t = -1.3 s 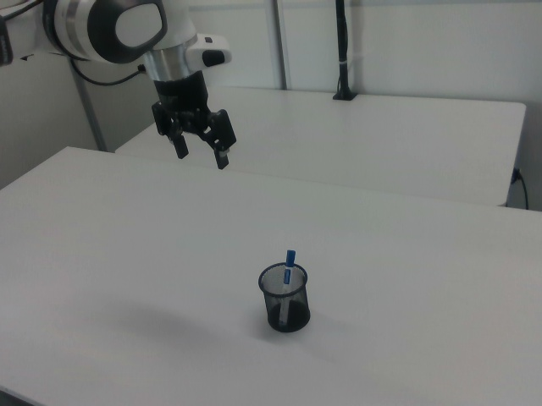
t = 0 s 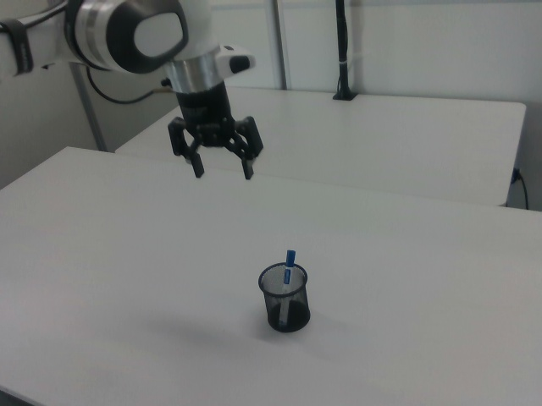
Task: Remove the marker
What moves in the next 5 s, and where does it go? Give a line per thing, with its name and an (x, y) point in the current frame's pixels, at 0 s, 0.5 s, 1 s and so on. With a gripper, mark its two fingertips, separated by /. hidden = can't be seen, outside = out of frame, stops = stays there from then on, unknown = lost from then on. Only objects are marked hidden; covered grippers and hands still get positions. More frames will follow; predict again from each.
blue and white marker: (286, 288) (286, 288) (287, 289) (289, 286) (287, 276) (268, 245) (242, 240) (216, 246) (190, 253) (187, 261) (185, 270)
gripper: (248, 176)/(203, 175) (289, 217)/(245, 219) (308, 248)/(267, 249) (305, 262)/(284, 261) (299, 251)/(291, 250) (284, 221)/(277, 220) (251, 186)/(243, 184) (215, 206)/(208, 204) (208, 233)/(202, 231) (209, 252)/(203, 250) (211, 254)/(192, 246)

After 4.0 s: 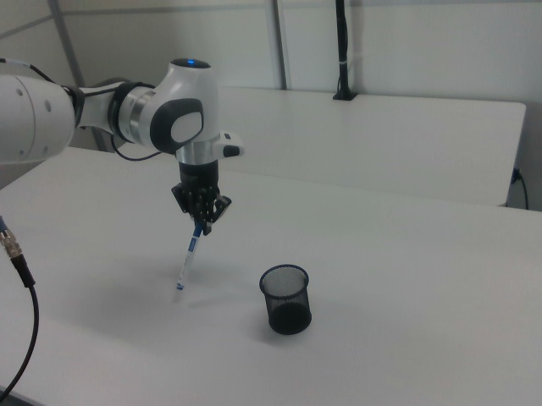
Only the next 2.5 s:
blue and white marker: (190, 253) (187, 262) (185, 270) (183, 279) stops
gripper: (208, 233)/(202, 231) (208, 252)/(203, 250) (211, 254)/(192, 246) (216, 215)/(186, 204) (203, 164)/(176, 151) (188, 157)/(156, 146)

